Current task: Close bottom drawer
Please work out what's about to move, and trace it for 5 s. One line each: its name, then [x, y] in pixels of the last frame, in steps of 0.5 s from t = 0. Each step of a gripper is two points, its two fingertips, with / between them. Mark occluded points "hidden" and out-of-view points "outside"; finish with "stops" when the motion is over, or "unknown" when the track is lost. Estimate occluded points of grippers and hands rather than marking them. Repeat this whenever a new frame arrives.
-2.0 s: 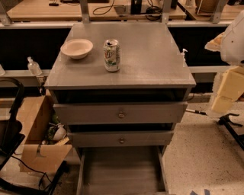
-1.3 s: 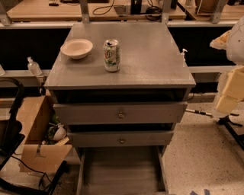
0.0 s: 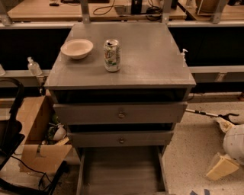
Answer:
white robot gripper with yellow fingers: [217, 119]/[206, 176] [214, 125]/[201, 179] [212, 132]/[196, 183] [207, 140]/[190, 187] [201, 153]/[182, 192] [185, 175]/[177, 193] [175, 188]/[174, 192] outside outside outside outside

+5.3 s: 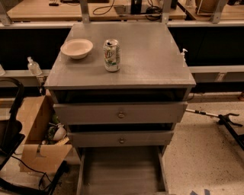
grey wooden drawer with round knob: [123, 174] [123, 174] [122, 172] [122, 170] [122, 168] [122, 166] [122, 161] [122, 156] [122, 154] [122, 152] [121, 150]
white robot gripper with yellow fingers: outside outside outside [152, 193]/[152, 193] [151, 193]/[151, 193] [150, 193]/[150, 193] [146, 186]/[146, 189] [144, 182]/[144, 185] [143, 181]/[143, 183] [142, 175]/[142, 177] [141, 171]/[142, 174]

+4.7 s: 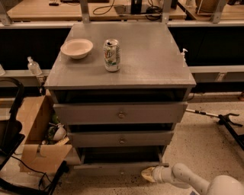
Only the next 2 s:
grey wooden drawer with round knob: [122, 152] [121, 150] [121, 148] [122, 145] [121, 144]
white robot gripper with yellow fingers: [141, 173]/[142, 175] [141, 171]/[141, 173] [141, 169]/[141, 171] [140, 163]/[141, 166] [140, 163]/[140, 165]

